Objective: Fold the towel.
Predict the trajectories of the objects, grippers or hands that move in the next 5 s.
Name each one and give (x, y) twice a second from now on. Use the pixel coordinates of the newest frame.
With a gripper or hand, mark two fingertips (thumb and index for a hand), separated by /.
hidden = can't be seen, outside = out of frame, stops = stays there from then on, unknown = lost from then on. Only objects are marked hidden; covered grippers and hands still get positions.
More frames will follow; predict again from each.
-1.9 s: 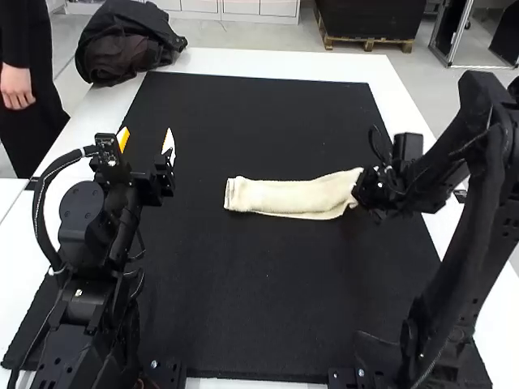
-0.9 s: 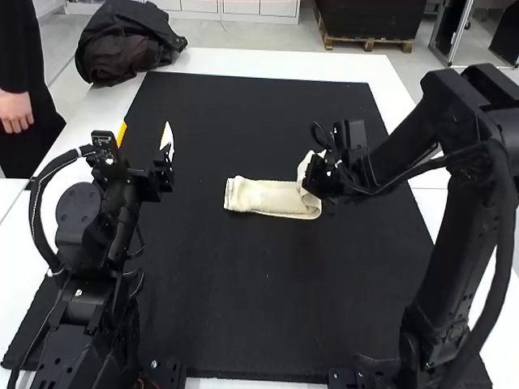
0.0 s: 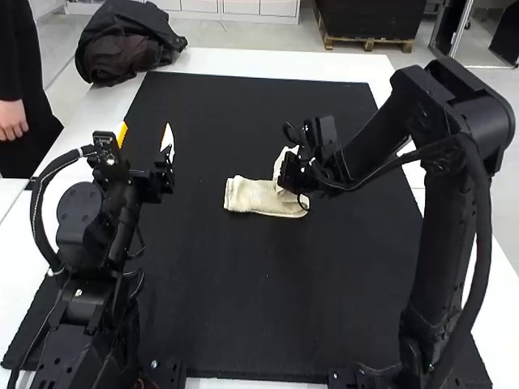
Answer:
cream towel: (271, 191) (268, 190) (264, 190) (261, 190) (259, 190) (258, 188) (256, 188) (254, 187) (250, 186) stops
human hand: (28, 130)/(20, 137) (25, 124)/(19, 130) (39, 107)/(31, 114) (49, 98)/(42, 104) (37, 72)/(29, 78) (26, 59)/(18, 66) (20, 68)/(16, 75) (13, 68)/(11, 75) (17, 64)/(15, 71) (25, 62)/(22, 69) (28, 61)/(25, 68)
robot's right gripper: (276, 171)/(276, 171) (269, 169)/(269, 169) (258, 173)/(258, 173) (248, 175)/(248, 175) (243, 175)/(243, 175) (233, 179)/(256, 183) (228, 164)/(252, 169) (240, 147)/(255, 151) (250, 154)/(250, 154) (247, 168)/(247, 168) (245, 178)/(245, 178)

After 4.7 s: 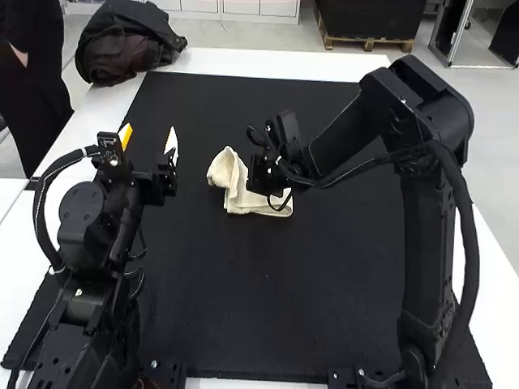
robot's right gripper: (245, 176)/(245, 176) (241, 184)/(241, 184) (233, 186)/(233, 186) (226, 179)/(226, 179) (223, 185)/(223, 185) (217, 178)/(217, 178) (214, 171)/(214, 171) (215, 185)/(215, 185) (215, 189)/(215, 189) (214, 153)/(214, 153) (226, 89)/(226, 89)

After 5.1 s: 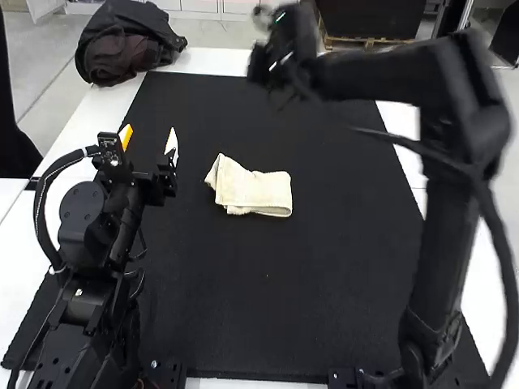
robot's left gripper: (133, 133)/(172, 133) (129, 130)/(170, 129) (124, 131)/(165, 127) (127, 144)/(167, 140) (128, 148)/(168, 144) (124, 160)/(164, 154) (119, 170)/(160, 163) (125, 168)/(165, 165) stops
robot's right gripper: (245, 59)/(245, 59) (380, 10)/(380, 10) (476, 92)/(476, 92) (439, 145)/(439, 145) (420, 147)/(420, 147) (400, 163)/(400, 163) (382, 182)/(419, 183) stops

